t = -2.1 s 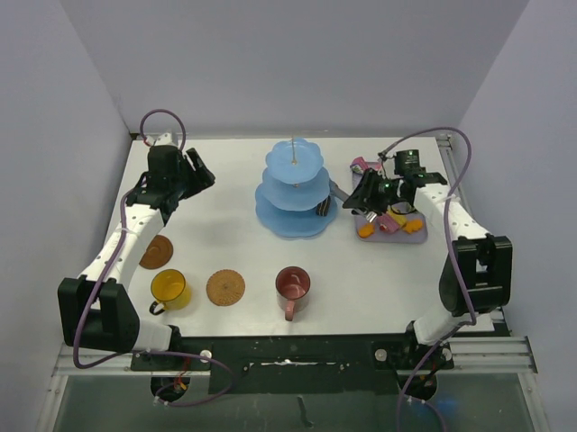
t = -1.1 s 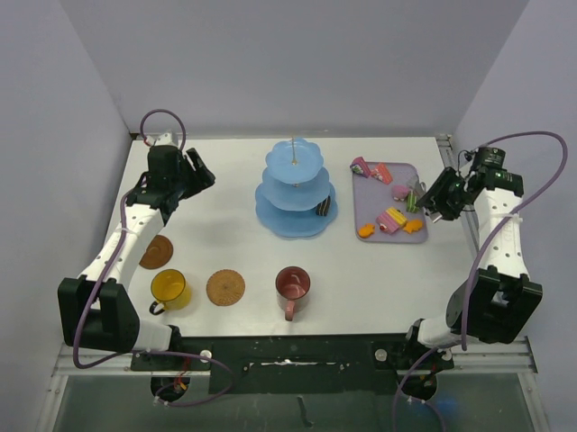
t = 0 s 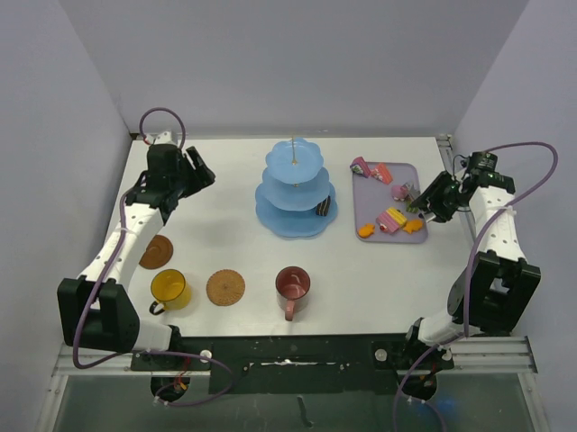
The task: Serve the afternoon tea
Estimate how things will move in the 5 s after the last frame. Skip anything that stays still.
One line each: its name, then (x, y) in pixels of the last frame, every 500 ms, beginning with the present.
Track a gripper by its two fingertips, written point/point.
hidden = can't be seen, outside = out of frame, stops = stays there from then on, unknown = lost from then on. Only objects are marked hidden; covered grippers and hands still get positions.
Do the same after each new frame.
metal tongs: (417, 200) (416, 200) (416, 200) (399, 205) (381, 210) (364, 215) (345, 221) (334, 222) (325, 221) (316, 220) (316, 218)
round pink cake: (399, 192) (398, 192) (399, 190) (380, 193) (360, 195) (340, 199) (320, 208) (309, 208) (296, 207) (283, 205) (273, 204)
robot's right gripper: (412, 207)/(420, 215) (410, 208)/(418, 216) (409, 208)/(414, 214) (406, 208)/(411, 213) (391, 211)/(396, 215) (362, 226)/(367, 230) (341, 230)/(346, 234) (328, 229)/(333, 233) (318, 231)/(322, 234) (309, 225)/(313, 228) (304, 220)/(311, 226)

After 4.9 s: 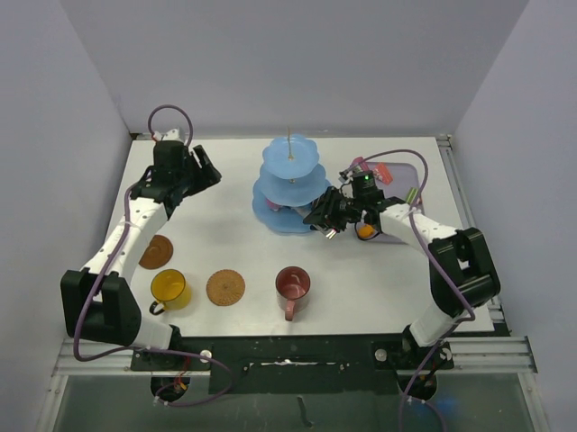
metal tongs: (310, 219) (330, 216) (350, 214) (403, 202) (415, 193) (408, 183) (400, 172) (394, 168) (390, 168) (388, 169) (392, 173)
robot's right gripper: (304, 222)/(310, 226) (310, 219)/(317, 225) (344, 224)/(351, 229) (401, 212)/(408, 219) (412, 204)/(418, 211) (402, 179)/(410, 184) (393, 176)/(403, 180) (384, 180)/(394, 184) (385, 182)/(396, 185) (385, 180)/(394, 182) (388, 191)/(396, 194)

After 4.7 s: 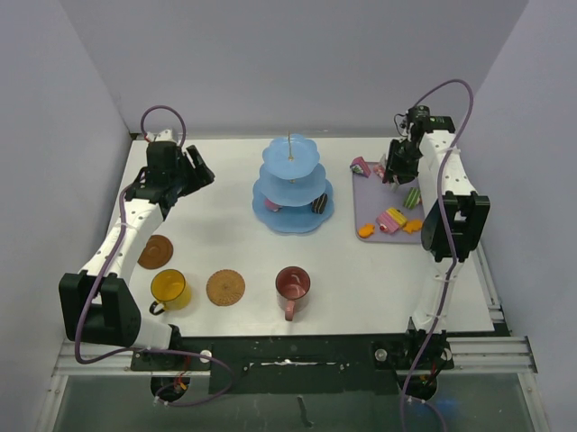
metal tongs: (389, 169) (393, 174) (385, 186) (356, 204) (337, 214) (329, 217) (322, 219) (317, 218) (336, 209) (362, 197) (389, 185)
red cake slice: (383, 172) (384, 175) (371, 182) (338, 198) (318, 209) (306, 212) (297, 213) (290, 212) stops
robot's right gripper: (385, 183)/(393, 185) (390, 193)/(397, 195) (380, 200)/(387, 202) (351, 217)/(358, 220) (332, 224)/(338, 227) (322, 223)/(327, 226) (317, 226)/(323, 231) (315, 225)/(325, 231) (324, 226)/(332, 231) (365, 225)/(373, 231) (393, 196)/(400, 203)

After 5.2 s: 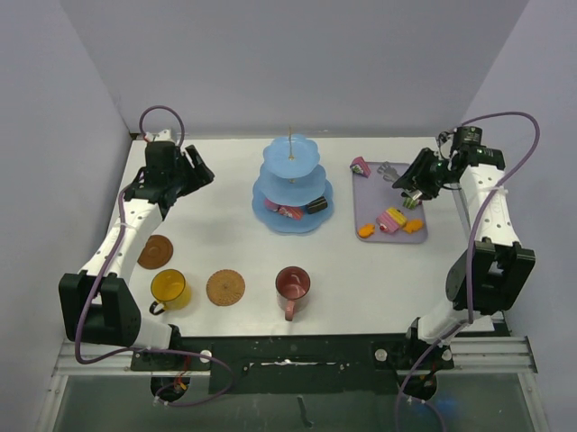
metal tongs: (398, 181) (389, 173) (380, 166) (375, 161) (371, 161) (369, 165) (374, 170) (381, 179) (377, 176) (365, 168) (350, 162)
magenta cake wedge: (360, 166) (360, 166) (360, 166) (360, 166) (360, 166) (361, 166) (365, 169) (370, 176) (362, 170) (348, 158) (330, 152)
robot's right gripper: (395, 187)/(402, 193) (384, 166)/(393, 171) (373, 167)/(382, 171) (372, 168)/(381, 172) (367, 168)/(377, 172) (366, 175)/(375, 178) (371, 180)/(378, 183) (379, 195)/(385, 198) (376, 187)/(382, 190) (361, 174)/(367, 177) (345, 174)/(351, 177)

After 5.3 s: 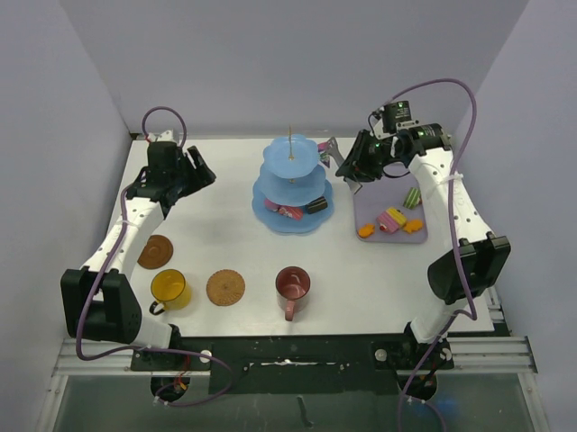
metal tongs: (343, 163) (330, 166) (327, 171) (324, 176) (323, 178) (325, 179) (327, 182) (332, 181) (338, 181) (346, 181) (384, 190)
magenta cake wedge: (322, 153) (311, 155) hidden hidden hidden hidden hidden (307, 172) stops
robot's right gripper: (337, 175)/(343, 178) (325, 176)/(331, 180) (318, 177)/(324, 180) (316, 179)/(322, 182) (316, 183)/(322, 188) (319, 185)/(325, 190) (318, 187)/(325, 193) (325, 184)/(332, 190) (332, 186)/(338, 192) (344, 187)/(351, 193) (375, 192)/(383, 199)

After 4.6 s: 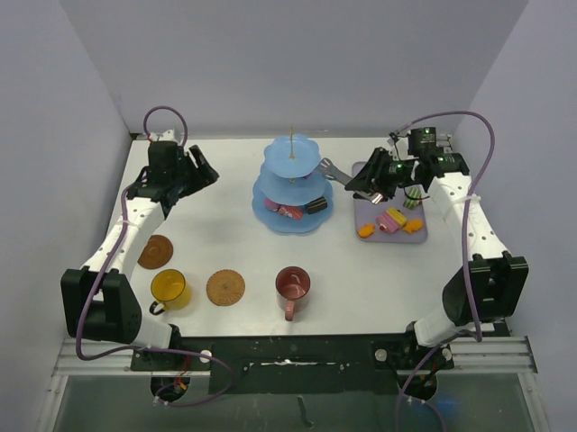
metal tongs: (347, 181) (388, 191) (425, 200) (428, 201) (427, 202) (420, 200) (420, 200) (415, 202) (410, 205) (407, 201) (403, 199)
green striped cake: (412, 198) (412, 198) (412, 198) (412, 198) (412, 198) (412, 198) (412, 197) (405, 198) (398, 198) (397, 198) (394, 194)
robot's right gripper: (347, 188)/(354, 194) (384, 193)/(392, 200) (420, 207)/(429, 214) (421, 212)/(431, 219) (422, 209)/(432, 215) (416, 209)/(427, 214) (418, 210)/(426, 214) (417, 208)/(424, 212) (406, 215)/(416, 219) (403, 209)/(415, 213) (400, 209)/(412, 212)

